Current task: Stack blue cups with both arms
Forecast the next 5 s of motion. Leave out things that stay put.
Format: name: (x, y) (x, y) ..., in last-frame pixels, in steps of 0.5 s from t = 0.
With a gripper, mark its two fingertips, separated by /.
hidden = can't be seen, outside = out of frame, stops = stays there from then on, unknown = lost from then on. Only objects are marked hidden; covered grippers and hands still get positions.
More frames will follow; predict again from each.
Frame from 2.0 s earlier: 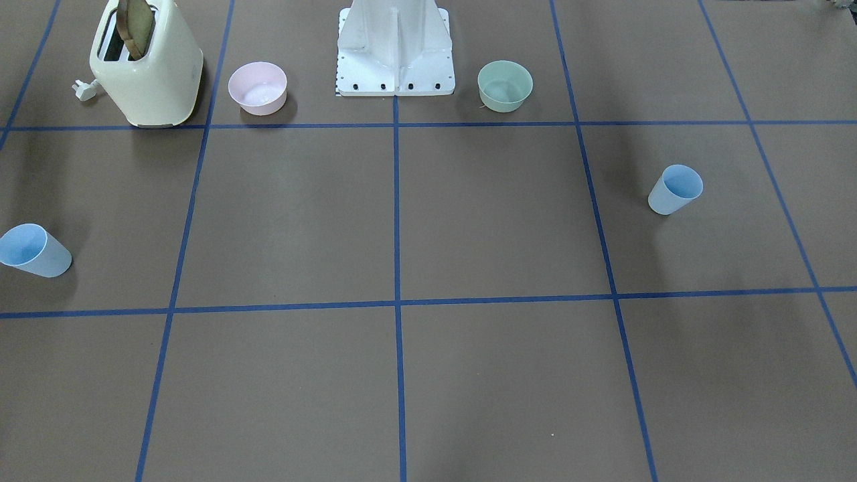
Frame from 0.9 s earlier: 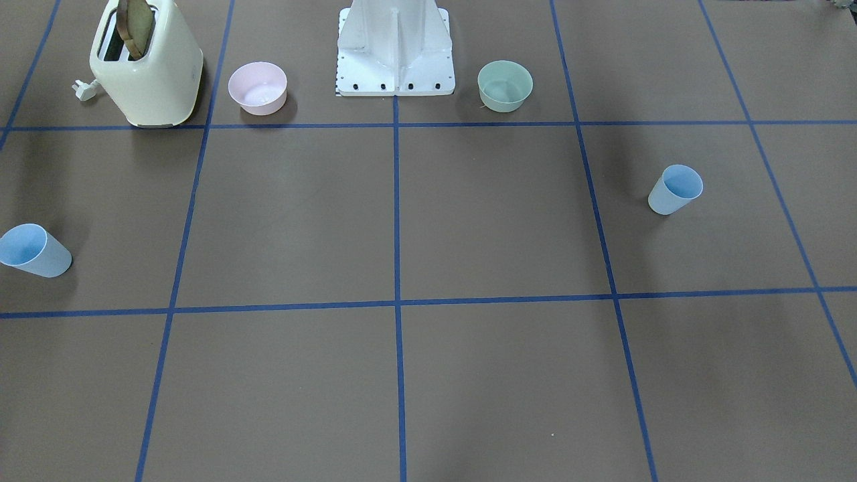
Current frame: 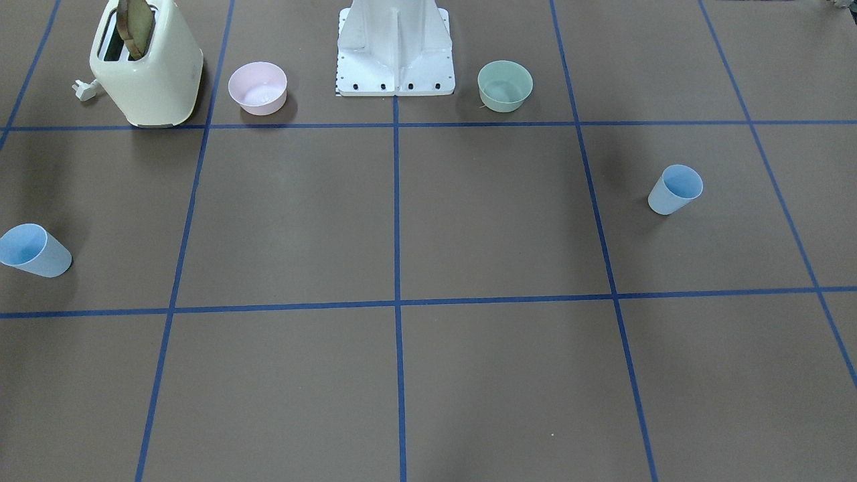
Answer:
light blue cup: (675, 189) (675, 189) (675, 189) (675, 189) (675, 189) (667, 181) (653, 174) (519, 202) (405, 225) (398, 223) (392, 222)
robot's left gripper: outside outside/(808, 204) (775, 198)/(726, 188) (741, 191)/(698, 180) (713, 190)/(695, 185) (695, 181)/(694, 181) (656, 190)/(655, 190) (539, 217)/(538, 217) (423, 222)/(422, 222) (409, 220)/(408, 220) (416, 223)/(414, 223)

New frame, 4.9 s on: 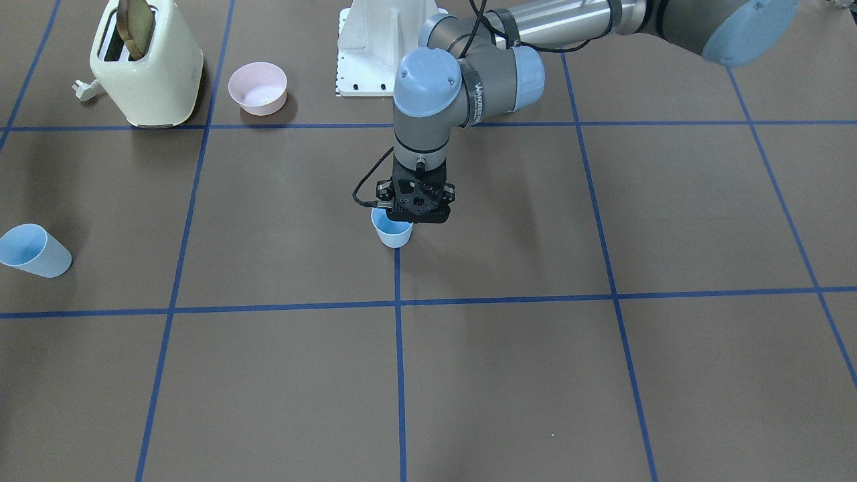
light blue cup: (35, 250) (35, 250) (35, 250) (35, 250) (35, 250) (35, 250) (35, 251) (35, 252) (35, 253) (50, 254) (97, 249)
robot's left gripper: (415, 223)/(414, 223) (416, 224)/(413, 223) (477, 229)/(430, 224) (668, 253)/(608, 241) outside outside outside outside outside outside outside
robot's right gripper: outside outside outside outside outside outside (20, 253)/outside (32, 262)/outside (19, 267)/(11, 270) (24, 266)/(22, 267) (68, 266)/(66, 266)

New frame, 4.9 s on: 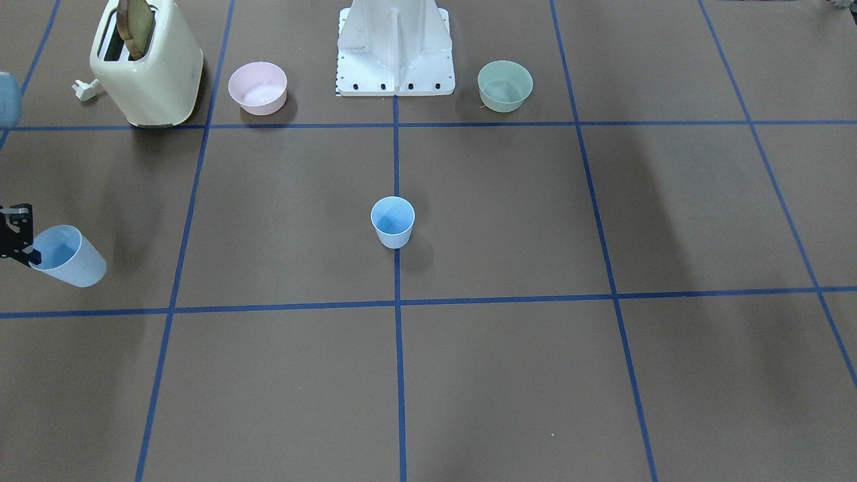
light blue cup: (68, 256) (182, 230) (295, 203) (378, 188) (387, 198) (392, 205) (392, 210) (392, 215) stops
robot's right gripper: (48, 267)/(46, 268) (188, 234)/(186, 235) (334, 192)/(332, 192) (375, 192)/(373, 192) (375, 200)/(373, 200) (383, 207)/(375, 207) (395, 215)/(353, 218) (301, 269)/(239, 277) (42, 324)/outside outside outside

